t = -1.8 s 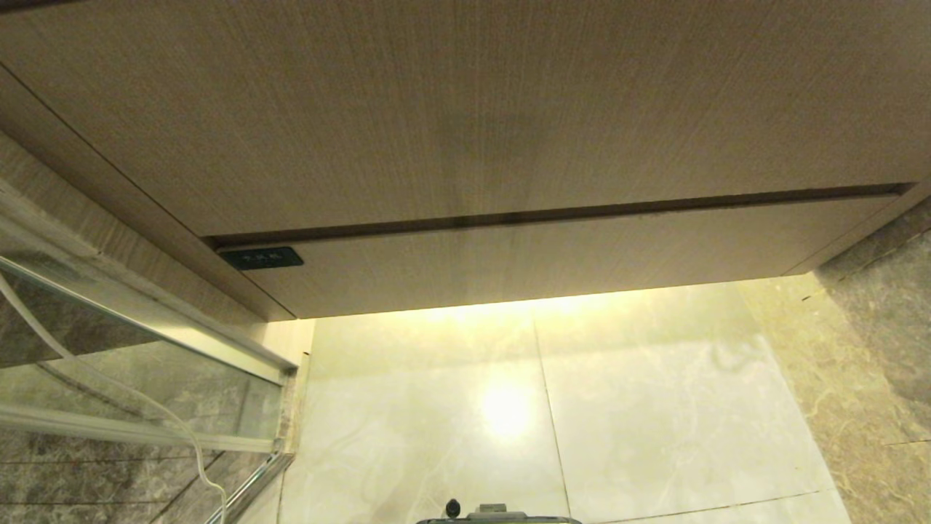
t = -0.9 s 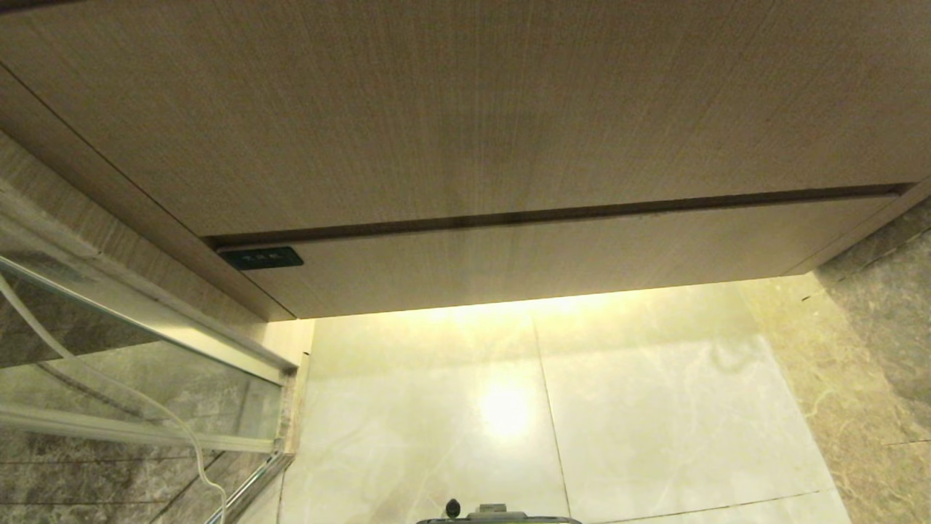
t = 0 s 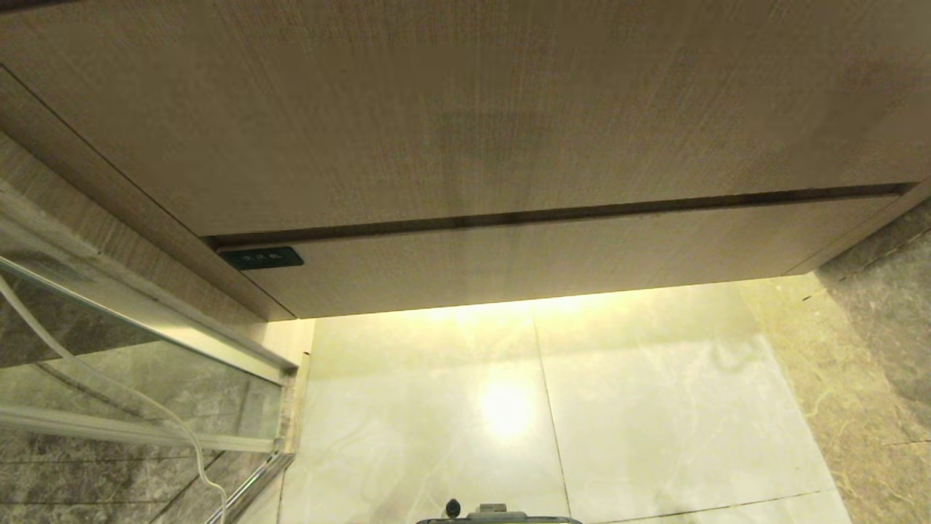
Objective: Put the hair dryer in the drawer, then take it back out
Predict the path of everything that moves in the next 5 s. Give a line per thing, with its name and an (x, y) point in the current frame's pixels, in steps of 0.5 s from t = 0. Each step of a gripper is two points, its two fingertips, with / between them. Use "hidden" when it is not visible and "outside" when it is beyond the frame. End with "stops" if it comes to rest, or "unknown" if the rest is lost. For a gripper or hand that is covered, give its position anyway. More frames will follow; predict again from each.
robot's right gripper: outside outside outside outside outside (869, 517)/(860, 434) (782, 444)/(773, 346) (715, 373)/(721, 280) (672, 350)/(687, 266) (652, 334)/(669, 257) (644, 318)/(662, 242)

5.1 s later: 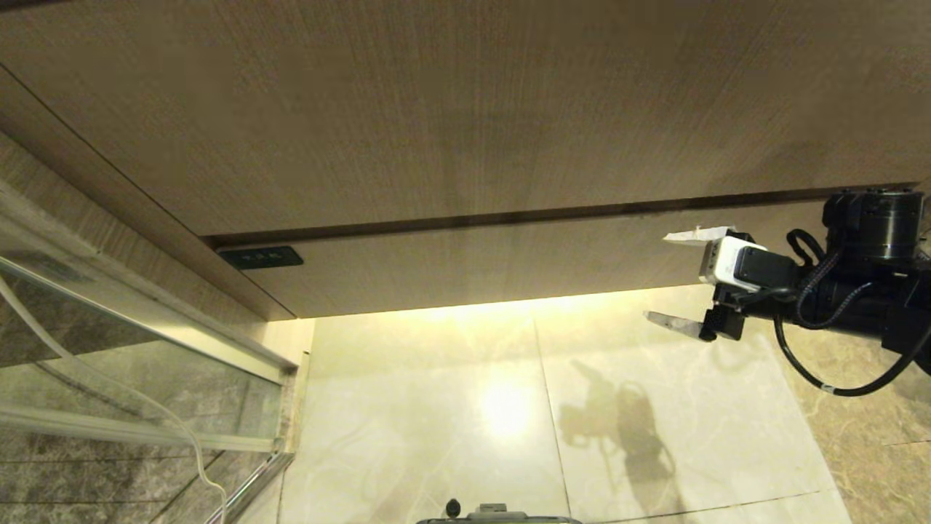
wide wooden drawer: (550, 259) (550, 259) (550, 259) (550, 259) (550, 259) (550, 260) (550, 271) (550, 287) (550, 299) (551, 310) (554, 327)
robot's right gripper: (644, 317)/(663, 241) (636, 293)/(656, 220) (629, 284)/(650, 213) (625, 278)/(646, 208) (624, 274)/(645, 208) (629, 286)/(648, 223) (653, 319)/(669, 256) (661, 336)/(673, 270) (684, 351)/(699, 278) (720, 354)/(734, 289) (750, 341)/(751, 338)

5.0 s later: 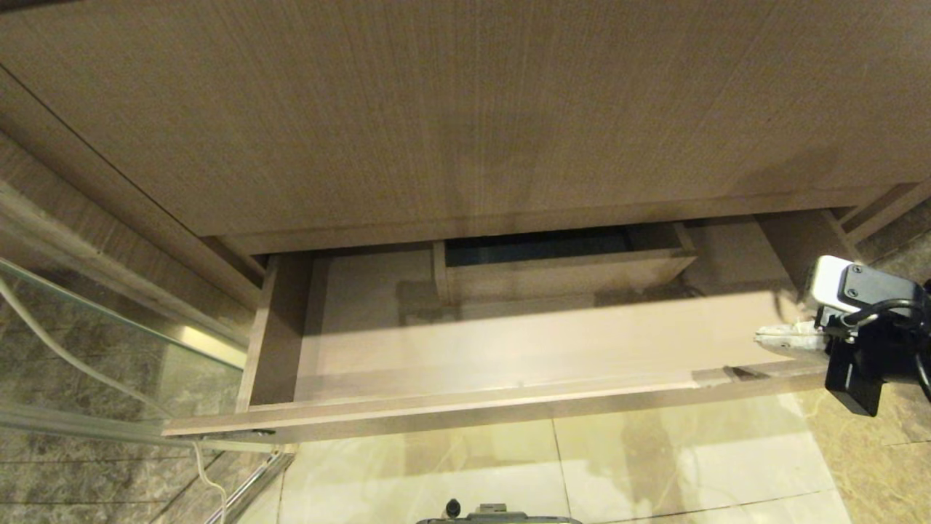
wide wooden drawer: (554, 327) (561, 356) (568, 373) stops
robot's right gripper: (750, 341)/(751, 338) (762, 348)/(763, 346) (782, 355)/(783, 353) (839, 406)/(840, 405) (919, 522)/(921, 521) outside stops

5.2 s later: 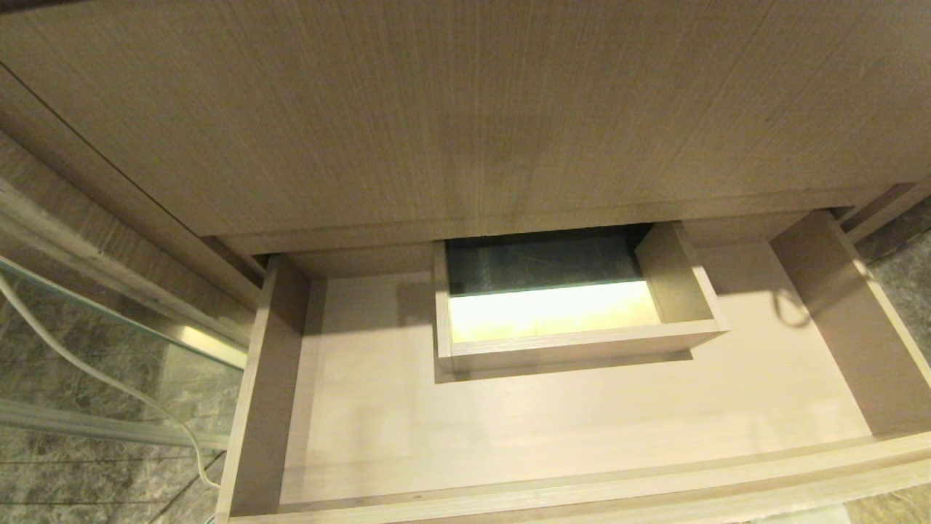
wide wooden drawer: (569, 376) (569, 376) (569, 376) (569, 376) (568, 382) (563, 391) (558, 400) (554, 405) stops

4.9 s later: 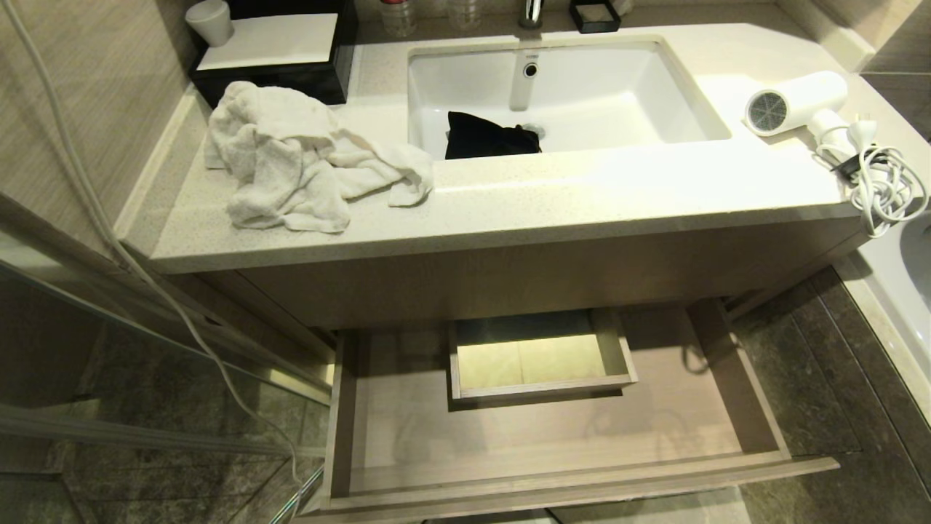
wide wooden drawer: (550, 410) (550, 410) (550, 410) (550, 410) (550, 410) (550, 410) (550, 410) (551, 415) (554, 437) (556, 457) (556, 461)

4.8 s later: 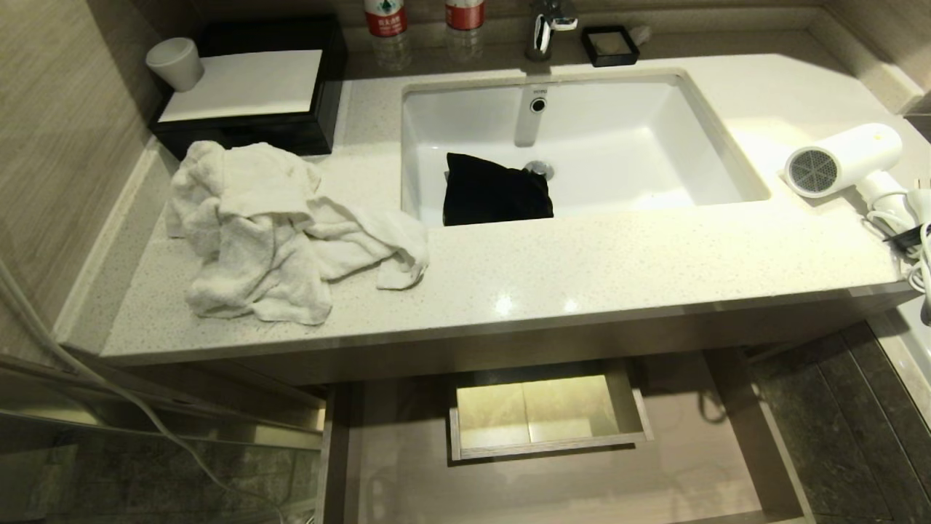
wide wooden drawer: (556, 461) (556, 461) (557, 465) (558, 481) stops

